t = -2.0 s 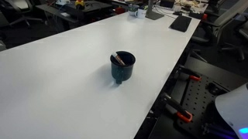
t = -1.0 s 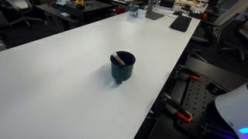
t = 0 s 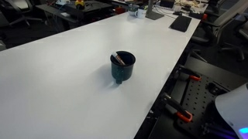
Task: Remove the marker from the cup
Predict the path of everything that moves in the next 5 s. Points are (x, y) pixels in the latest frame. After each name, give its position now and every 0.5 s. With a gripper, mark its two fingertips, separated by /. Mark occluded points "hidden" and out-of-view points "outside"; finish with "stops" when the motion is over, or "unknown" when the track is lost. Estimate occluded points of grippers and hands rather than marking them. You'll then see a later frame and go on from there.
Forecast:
gripper: outside (90, 1)/(51, 9) outside/(72, 2) outside outside/(87, 2) (114, 26)/(99, 39) (115, 35)/(102, 48) (116, 39)/(105, 51) (119, 48)/(110, 61) (116, 54)/(111, 61) (117, 55)/(111, 63)

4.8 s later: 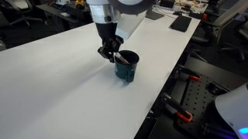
gripper: (116, 56)/(112, 61) (117, 48)/(107, 60) (127, 40)/(117, 54) (139, 40)/(131, 54) (129, 49)/(122, 63) (125, 50)/(119, 63) (124, 49)/(117, 61) (129, 41)/(122, 53) (132, 39)/(127, 52) (128, 44)/(125, 56) (126, 50)/(125, 57)

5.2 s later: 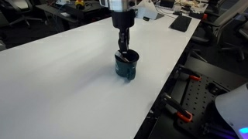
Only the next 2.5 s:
marker with orange cap: (126, 60) (126, 60) (124, 60) (125, 58) (123, 51) (110, 55)
gripper: (126, 52)/(125, 57) (122, 56)/(122, 62) (122, 61)/(122, 63) (123, 58)/(123, 60) (120, 49)/(119, 51) (105, 54)/(103, 57)

